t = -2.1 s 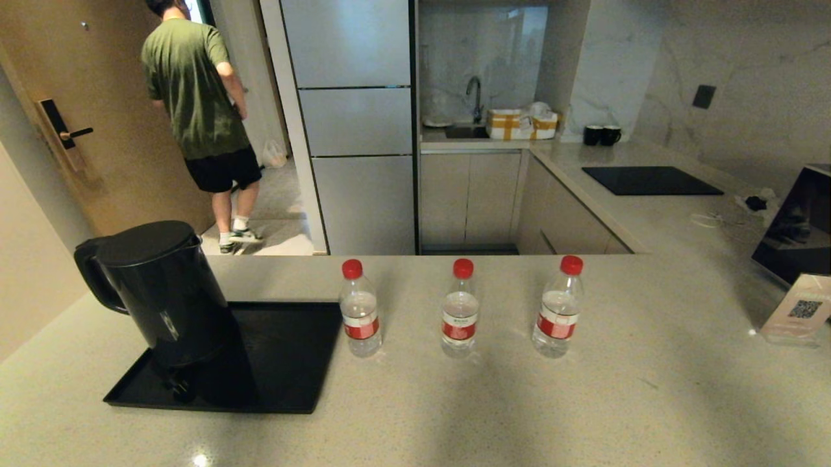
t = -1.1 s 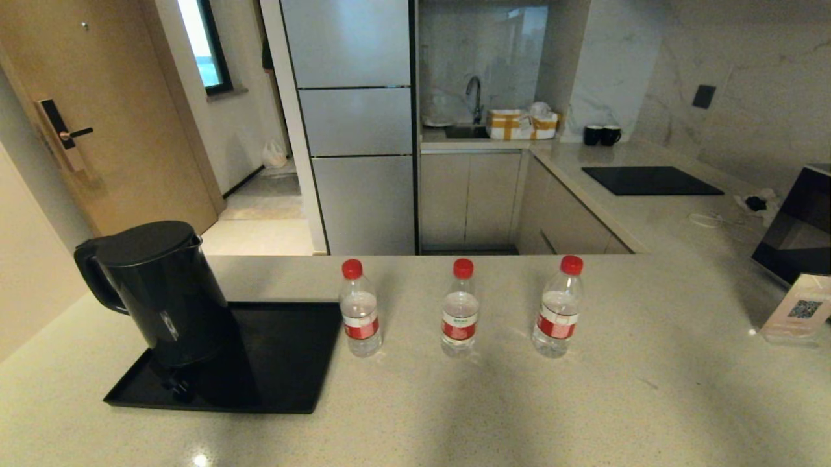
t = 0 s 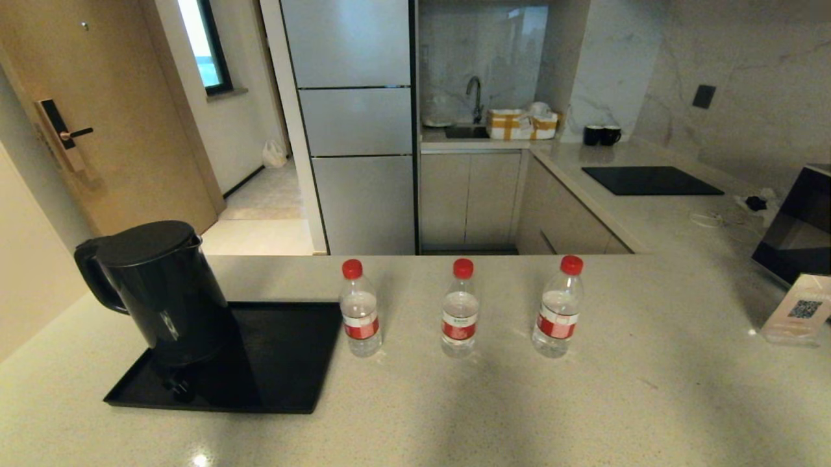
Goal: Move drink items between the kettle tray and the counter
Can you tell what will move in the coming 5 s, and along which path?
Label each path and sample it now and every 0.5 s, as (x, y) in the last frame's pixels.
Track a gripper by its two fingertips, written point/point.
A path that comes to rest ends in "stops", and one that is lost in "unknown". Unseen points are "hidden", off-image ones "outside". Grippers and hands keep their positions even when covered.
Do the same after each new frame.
robot's right gripper: outside outside outside outside outside outside outside outside outside (719, 383)/(721, 382) (599, 314)/(601, 314)

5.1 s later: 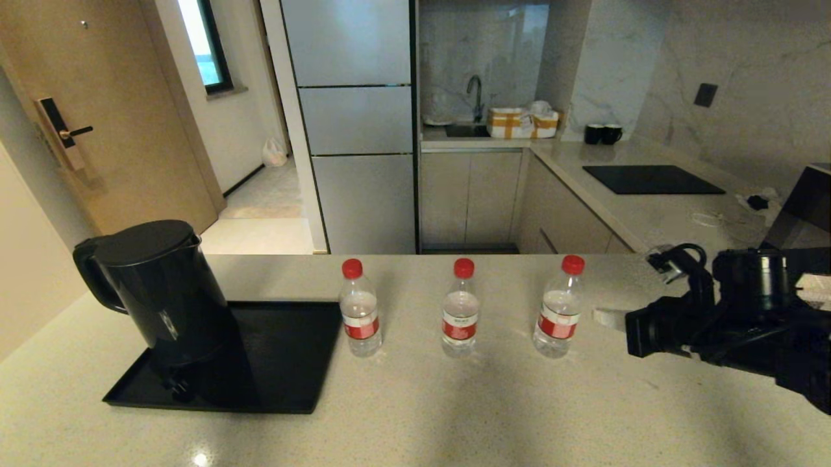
clear water bottle with red cap: (558, 309) (558, 309) (558, 309) (559, 308) (560, 306) (557, 304) (551, 304) (546, 302) (555, 293) (665, 315) (807, 355)
robot's right gripper: (593, 311)/(594, 311) (590, 314)/(593, 313) (580, 324)/(606, 313) (549, 325)/(584, 311) (552, 296)/(595, 286) (537, 298)/(579, 287) (516, 302)/(557, 289) (523, 302)/(547, 295) (532, 289)/(552, 285) (600, 243)/(625, 244) (823, 275)/outside

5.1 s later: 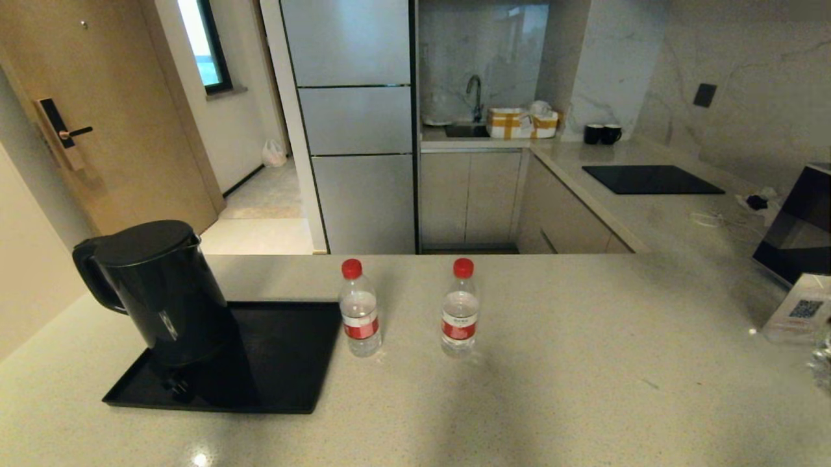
robot's right gripper: outside outside/(800, 203) outside outside outside outside outside outside outside outside outside

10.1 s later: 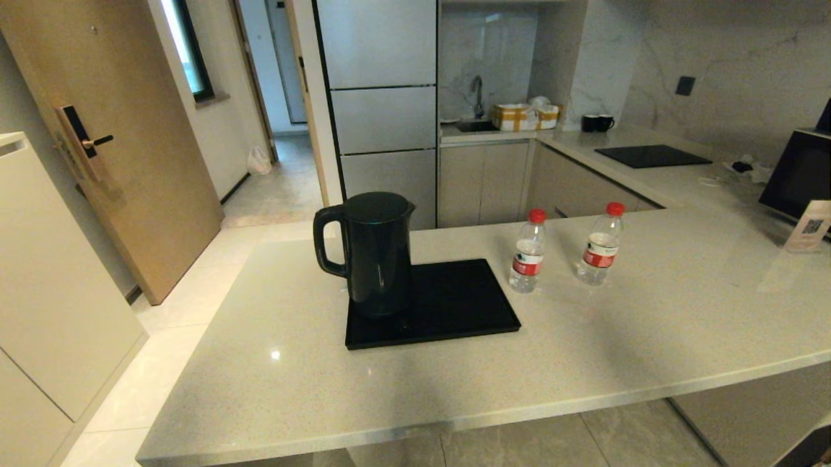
clear water bottle with red cap: hidden (764, 406) (604, 313) (512, 269) (476, 267) (457, 277) stops
robot's right gripper: outside (746, 383)/(779, 375) (567, 308)/(593, 301) (490, 253)/(516, 247) (461, 256)/(485, 252) (441, 269)/(463, 265) (446, 267)/(468, 264) (447, 269)/(469, 266) (440, 268)/(476, 264) (438, 279)/(481, 274) (453, 283)/(503, 278)

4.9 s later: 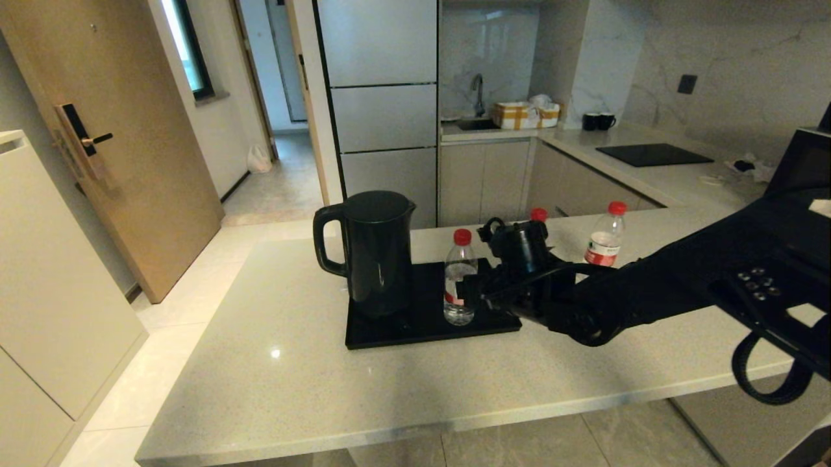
clear water bottle with red cap: (460, 279) (460, 279) (460, 279) (460, 279) (460, 279) (460, 279) (460, 279) (460, 279) (459, 279) (468, 280) (512, 284)
robot's right gripper: (448, 281)/(497, 277) (520, 274)/(561, 271) (822, 283)/(825, 283) outside outside outside outside stops

